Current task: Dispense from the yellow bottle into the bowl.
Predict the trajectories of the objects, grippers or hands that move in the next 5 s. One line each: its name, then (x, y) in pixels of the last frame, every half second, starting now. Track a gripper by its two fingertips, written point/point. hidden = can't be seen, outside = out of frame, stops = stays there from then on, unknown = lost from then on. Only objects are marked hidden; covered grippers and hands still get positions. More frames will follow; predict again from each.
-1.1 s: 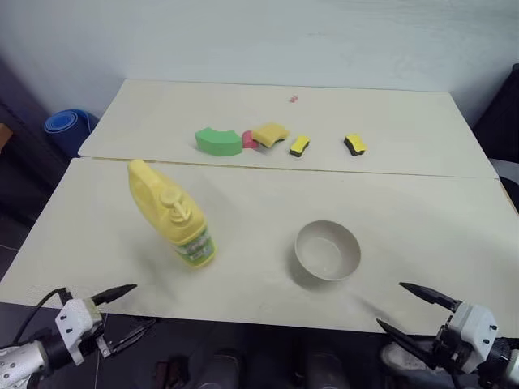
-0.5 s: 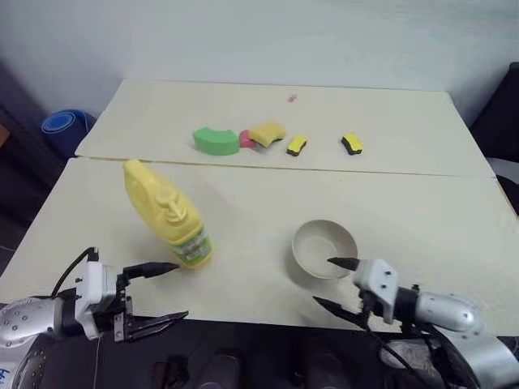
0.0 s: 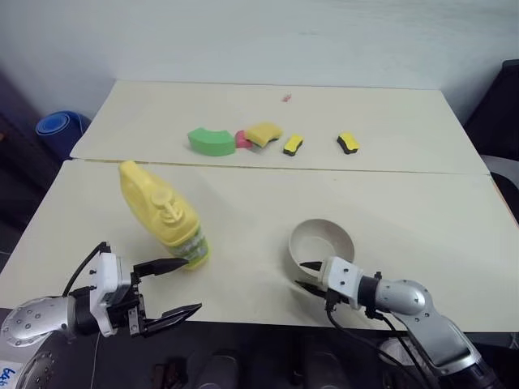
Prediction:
grey bowl: (321, 249) (292, 239) (253, 227) (222, 219) (212, 216) (214, 226) (206, 229) (202, 229) (214, 229) (283, 226) (319, 231)
left gripper: (189, 261)/(202, 305) (158, 236)/(168, 262) (114, 169)/(116, 172) (157, 173)/(159, 177) (155, 177)/(158, 181) (155, 182)/(158, 187) (161, 184)/(163, 188) (164, 187)/(166, 191) (160, 197)/(162, 201) (132, 239)/(134, 243) (117, 260)/(118, 263)
right gripper: (299, 264)/(294, 281) (285, 263)/(282, 270) (258, 259)/(260, 268) (233, 253)/(235, 262) (223, 247)/(225, 258) (226, 255)/(228, 267) (219, 259)/(222, 271) (217, 258)/(218, 271) (227, 256)/(228, 270) (288, 250)/(287, 261) (321, 253)/(319, 261)

